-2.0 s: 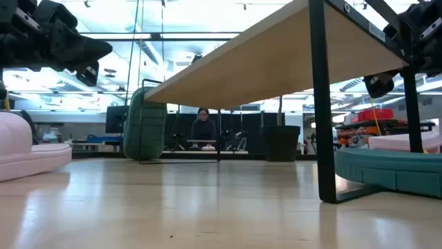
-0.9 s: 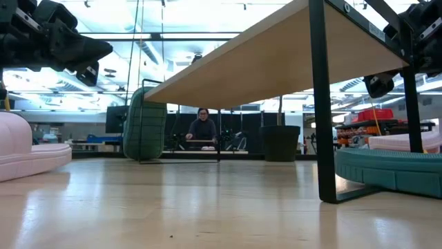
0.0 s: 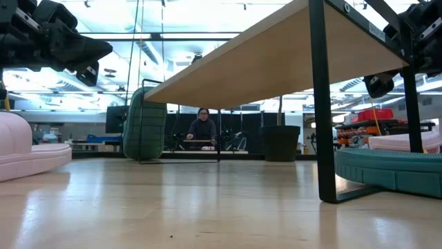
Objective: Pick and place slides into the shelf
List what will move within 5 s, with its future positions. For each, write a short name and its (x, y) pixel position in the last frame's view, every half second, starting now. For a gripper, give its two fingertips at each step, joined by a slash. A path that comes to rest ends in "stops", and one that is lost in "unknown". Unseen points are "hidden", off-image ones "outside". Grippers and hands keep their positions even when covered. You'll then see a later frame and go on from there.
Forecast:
robot's left gripper: (112, 49)/(110, 47) (112, 49)/(110, 47) (112, 48)/(110, 46) (111, 50)/(110, 48) (119, 48)/(119, 47) outside outside outside outside outside (139, 12)/(143, 9)
robot's right gripper: (347, 54)/(346, 56) (347, 54)/(346, 56) (347, 54)/(346, 56) (347, 54)/(346, 56) (342, 48)/(341, 51) (354, 19)/(354, 20) outside outside outside outside outside

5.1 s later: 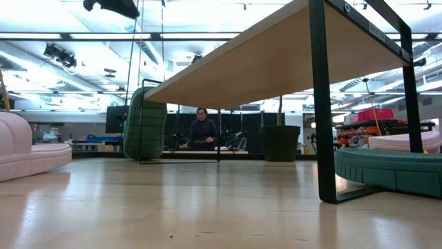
green slide sandal: (145, 124) (145, 124) (145, 124) (145, 124) (145, 124) (145, 124) (146, 125) (149, 131) (146, 121) (159, 67) (172, 43)
robot's left gripper: (136, 21)/(140, 18) (142, 66)/(148, 64) (153, 96)/(159, 93) (148, 106)/(155, 103) (143, 107)/(151, 105) (135, 121)/(144, 119) (137, 125)/(143, 125) (142, 125)/(142, 125) (139, 119)/(139, 119) (155, 69)/(155, 69) (171, 30)/(171, 30)

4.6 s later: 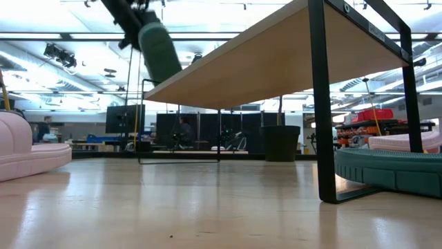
green slide sandal: (162, 57) (175, 39) (187, 22) (197, 23) (204, 39) (203, 55) (193, 67) (189, 71) (186, 74) (184, 76) (181, 80)
robot's left gripper: (158, 59)/(158, 59) (175, 26)/(175, 25) outside (210, 6)/(210, 6) (226, 20)/(226, 21) (226, 42)/(226, 42) (223, 59)/(223, 60) (222, 62)/(221, 62) (221, 63)/(221, 64) (219, 66)/(219, 66) (214, 71)/(213, 73)

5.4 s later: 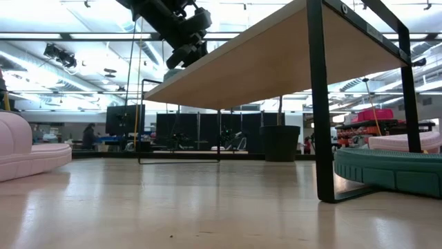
robot's left gripper: (215, 70)/(213, 74) (199, 48)/(199, 49) (189, 29)/(191, 23) (176, 32)/(177, 25) stops

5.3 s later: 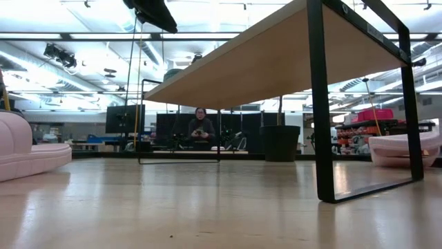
green slide sandal: hidden hidden (395, 3) hidden (268, 1) (255, 2) (247, 4) (249, 3) (260, 1) (251, 1) (262, 1)
robot's left gripper: (176, 31)/(176, 27) (176, 31)/(176, 27) (181, 23)/(181, 16) outside outside outside outside outside outside outside outside

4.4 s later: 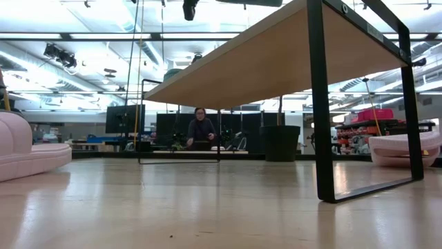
green slide sandal: (250, 1) (257, 1) (282, 0) hidden hidden hidden hidden (251, 9) (244, 10) (244, 10) (251, 9)

